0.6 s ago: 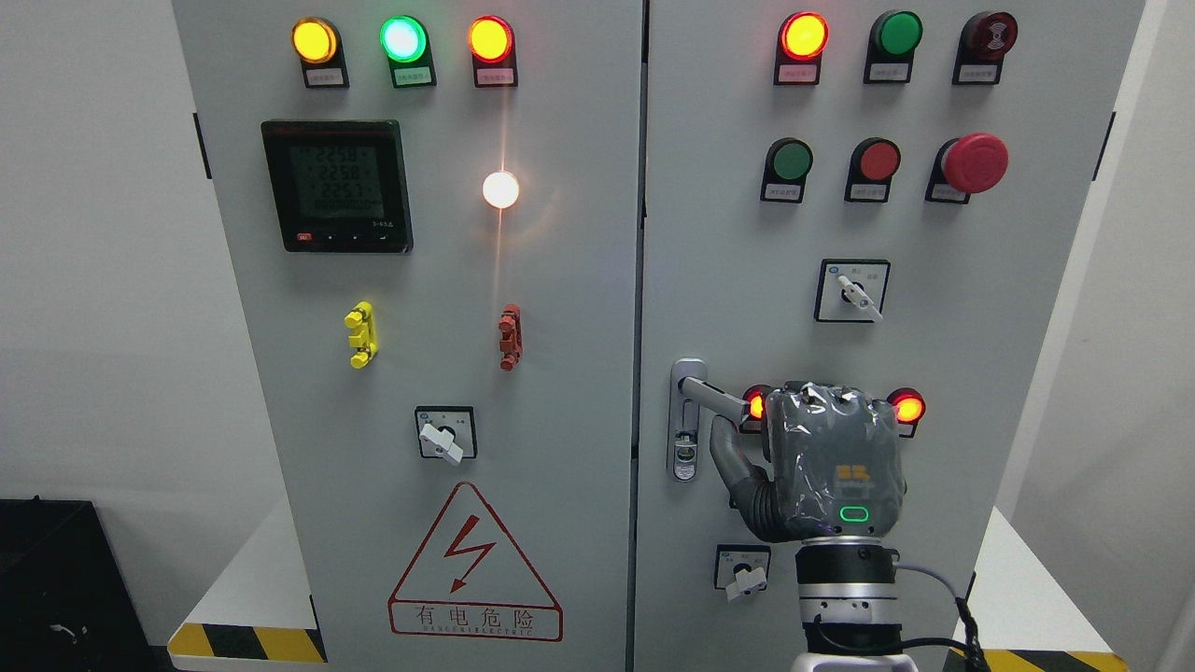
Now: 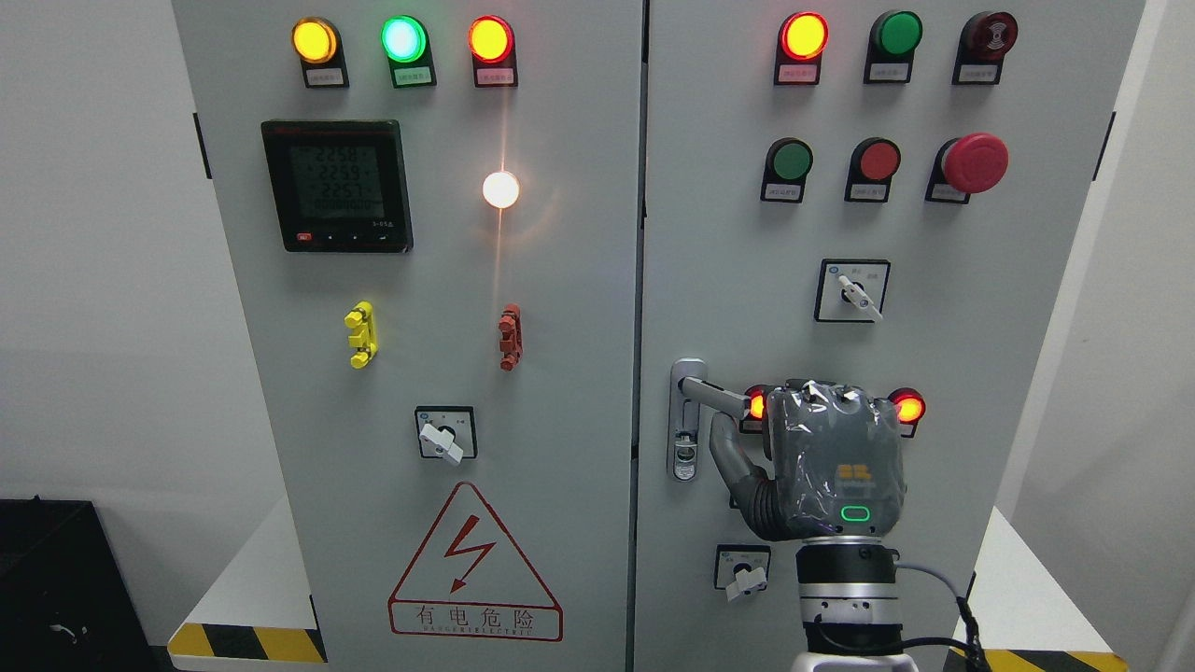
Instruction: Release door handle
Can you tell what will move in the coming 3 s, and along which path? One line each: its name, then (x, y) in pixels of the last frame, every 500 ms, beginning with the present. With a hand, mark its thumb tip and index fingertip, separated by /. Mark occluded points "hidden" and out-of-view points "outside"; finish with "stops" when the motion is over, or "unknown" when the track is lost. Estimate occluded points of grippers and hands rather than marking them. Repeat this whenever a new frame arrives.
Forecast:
grey five-fingered robot hand: (721, 420)/(773, 394) (720, 425)/(772, 400) (729, 445)/(780, 422) (751, 490)/(806, 466) (775, 541)/(829, 489) (843, 528)/(883, 430) (863, 521)/(913, 411)

